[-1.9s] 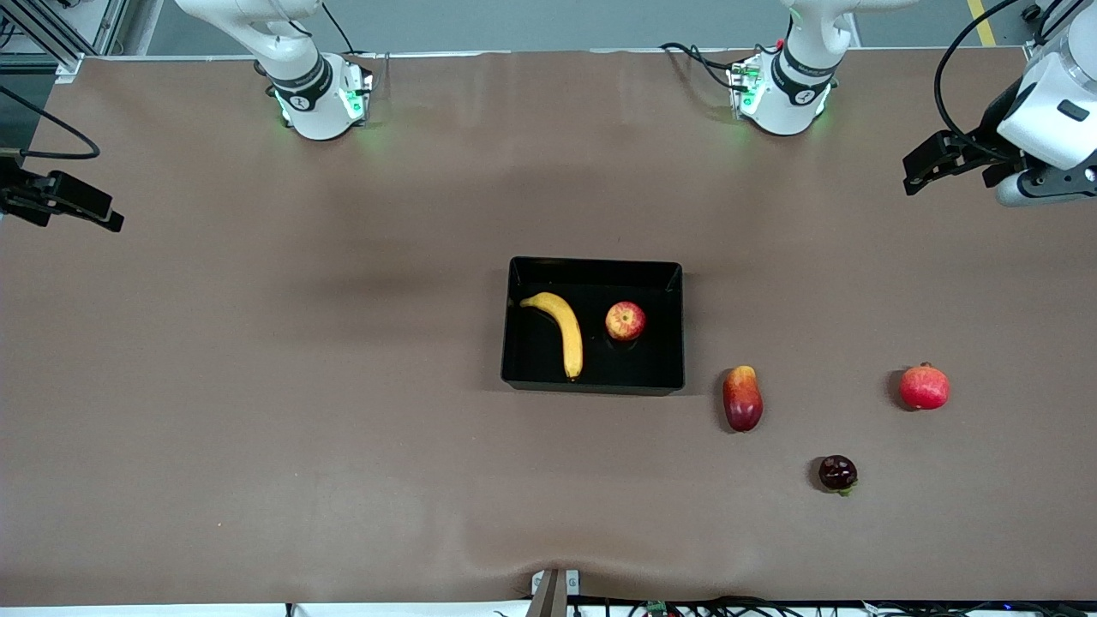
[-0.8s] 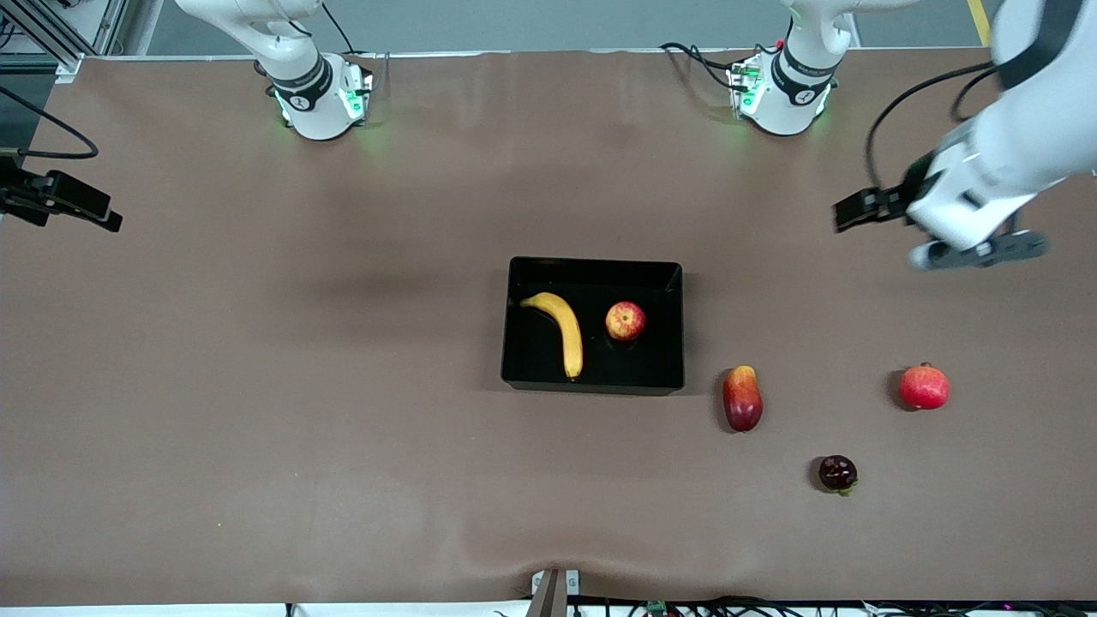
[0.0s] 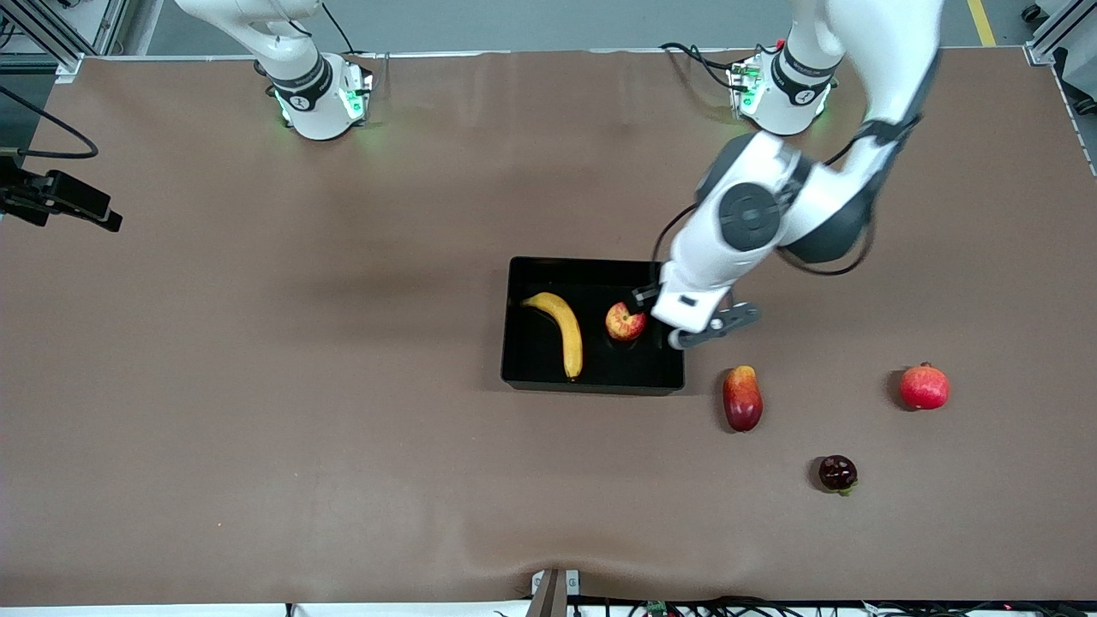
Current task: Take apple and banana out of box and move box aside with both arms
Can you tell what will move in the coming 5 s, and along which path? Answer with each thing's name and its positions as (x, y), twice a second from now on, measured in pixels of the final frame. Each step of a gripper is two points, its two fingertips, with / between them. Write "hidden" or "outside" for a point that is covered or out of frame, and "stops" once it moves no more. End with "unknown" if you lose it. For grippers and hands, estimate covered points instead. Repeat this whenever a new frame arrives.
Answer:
red-yellow apple: (626, 320) (626, 320) (626, 320) hidden hidden hidden (854, 361) (859, 388) (849, 394) stops
robot's left gripper: (637, 308)/(684, 289) (615, 330)/(655, 307) (608, 335)/(646, 312) (606, 330)/(636, 314) (636, 325)/(673, 309) (760, 339)/(802, 326) (854, 358)/(893, 349) (832, 394)/(868, 388) (833, 395)/(868, 389) (835, 388)/(883, 381) (754, 356)/(806, 348)

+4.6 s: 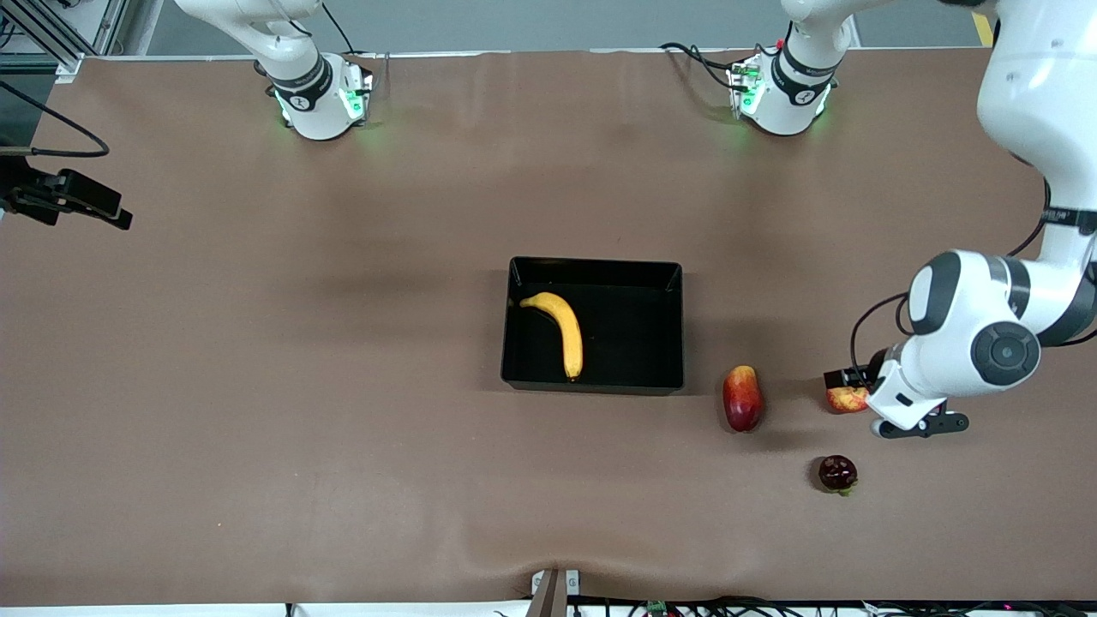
yellow banana: (562, 331) (562, 331) (562, 331) (562, 331) (562, 331) (576, 336) (599, 344) (622, 353) (696, 350) (769, 346) (813, 348)
robot's left gripper: (833, 381)/(883, 375) (708, 343)/(760, 333) (598, 324)/(646, 313) (555, 329)/(598, 316) (542, 332)/(583, 320) (543, 330)/(563, 324) (556, 343)/(575, 339) (617, 346)/(639, 342) (714, 332)/(737, 332) (797, 331)/(819, 332) (801, 343)/(820, 345)
robot's right gripper: (56, 215)/(125, 219) (55, 215)/(124, 219) (55, 215)/(124, 219) (55, 215)/(124, 219) (55, 215)/(124, 219) (55, 215)/(124, 219) (55, 215)/(124, 219) (65, 219)/(134, 222) (171, 273)/(236, 267) (310, 334)/(366, 320) (361, 375)/(412, 358)

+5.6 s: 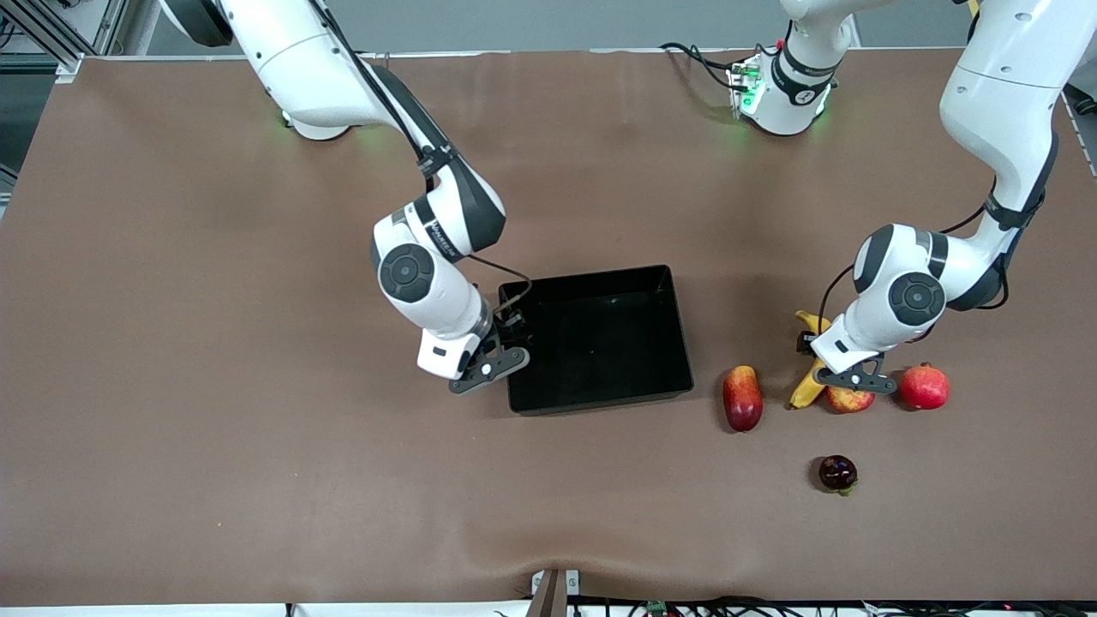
black box: (595, 339) (595, 339) (595, 339) (590, 319) (529, 352) (360, 384) (218, 377) stops
robot's left gripper: (813, 354)/(832, 357) (811, 358)/(848, 364) (849, 334)/(908, 339) (933, 294)/(1007, 289) (944, 248)/(1025, 243) (933, 199)/(1015, 196) (930, 196)/(1013, 192) (934, 186)/(1014, 179) (930, 183)/(1009, 176) stops
robot's right gripper: (481, 363)/(525, 341) (489, 357)/(531, 335) (491, 349)/(523, 335) (507, 344)/(509, 343) (440, 362)/(442, 361) (267, 364)/(269, 364) (139, 356)/(141, 356) (147, 359)/(149, 359) (146, 356)/(150, 356) (114, 360)/(149, 359) (98, 346)/(150, 341)

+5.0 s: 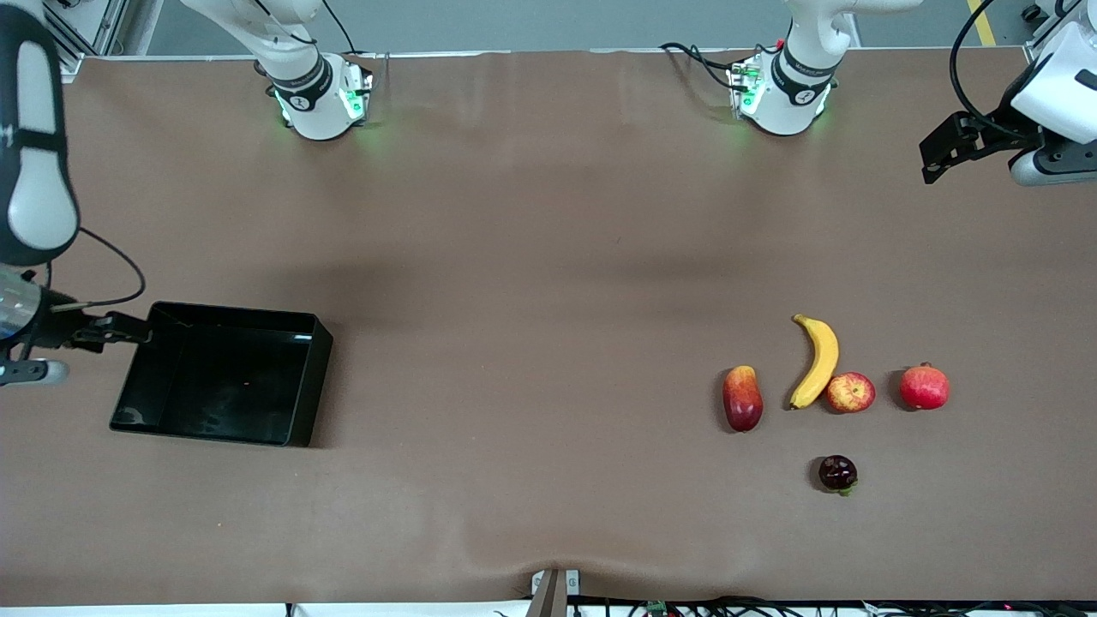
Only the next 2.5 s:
robot's right gripper: (98, 346)/(150, 341) (118, 290)/(175, 291) (65, 228)/(129, 228) (49, 189)/(119, 188) (58, 183)/(130, 184) (58, 186)/(129, 188)

